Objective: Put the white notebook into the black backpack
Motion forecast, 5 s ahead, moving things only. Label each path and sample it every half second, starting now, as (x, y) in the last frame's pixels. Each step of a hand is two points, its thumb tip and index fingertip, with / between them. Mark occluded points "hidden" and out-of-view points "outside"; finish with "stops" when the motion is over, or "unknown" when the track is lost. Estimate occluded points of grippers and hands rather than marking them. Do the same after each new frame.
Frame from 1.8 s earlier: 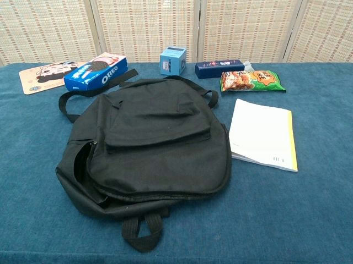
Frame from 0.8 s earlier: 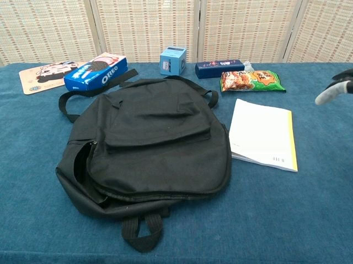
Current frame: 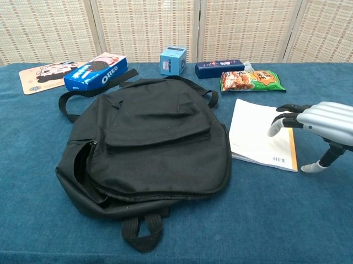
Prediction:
white notebook: (263, 134) (262, 134) (258, 131) (253, 125) (247, 120) (244, 117) (252, 115) (264, 100) (281, 64) (298, 52) (301, 54)
left robot hand: outside outside outside outside outside outside outside outside (1, 130)/(45, 77) (73, 156)/(118, 106) (94, 179)/(137, 135)
right robot hand: (302, 168)/(270, 135) (296, 169)/(263, 137) (290, 168)/(260, 141) (277, 154)/(253, 133) (266, 142)/(248, 125) (262, 137)/(254, 125) (270, 130)/(272, 123) (287, 101)/(292, 93) (310, 57)/(320, 47) (326, 43)/(338, 34) (328, 46)/(340, 36)

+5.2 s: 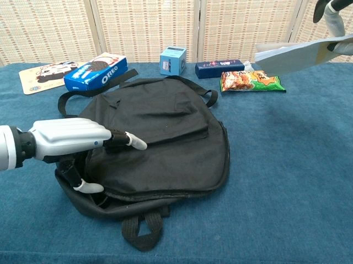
white notebook: (302, 56) (307, 59) (307, 52) (302, 41) (278, 33) (238, 14) (204, 28) (161, 87) (137, 126) (140, 140) (144, 134)
black backpack: (144, 148) (144, 148) (143, 147) (143, 147) (143, 140) (144, 133) (144, 130) (142, 126) (141, 123) (139, 120) (138, 119)
left robot hand: (102, 189)/(145, 147) (112, 183)/(147, 144) (123, 162)/(134, 144) (122, 139)/(121, 130) (110, 94)/(109, 84) (109, 81)/(108, 70) (112, 76)/(111, 65) (110, 69)/(109, 58) (108, 64)/(106, 53) (104, 62)/(102, 51) (102, 61)/(100, 49)
right robot hand: (328, 47)/(340, 37) (333, 51)/(345, 41) (335, 45)/(349, 35) (333, 34)/(347, 21) (311, 25)/(326, 10) (304, 0)/(316, 0) (275, 13)/(285, 11) (211, 76)/(221, 66) (172, 119)/(179, 108) (169, 140)/(174, 130) (168, 143)/(174, 134)

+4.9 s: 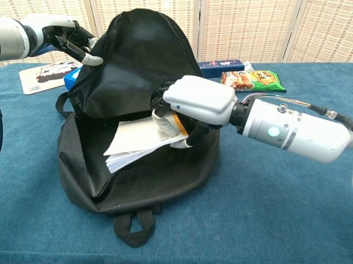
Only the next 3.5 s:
black backpack: (138, 119) (138, 118) (136, 118) (136, 122) (136, 137) (138, 144) stops
left robot hand: (102, 61)/(100, 50) (100, 59)/(98, 48) (97, 61)/(95, 50) (96, 69)/(94, 57) (87, 93)/(96, 67) (70, 94)/(81, 57) outside outside
right robot hand: (169, 144)/(175, 134) (163, 140)/(168, 131) (167, 142)/(162, 125) (184, 148)/(133, 90) (246, 117)/(196, 41) (302, 92)/(260, 17) outside outside

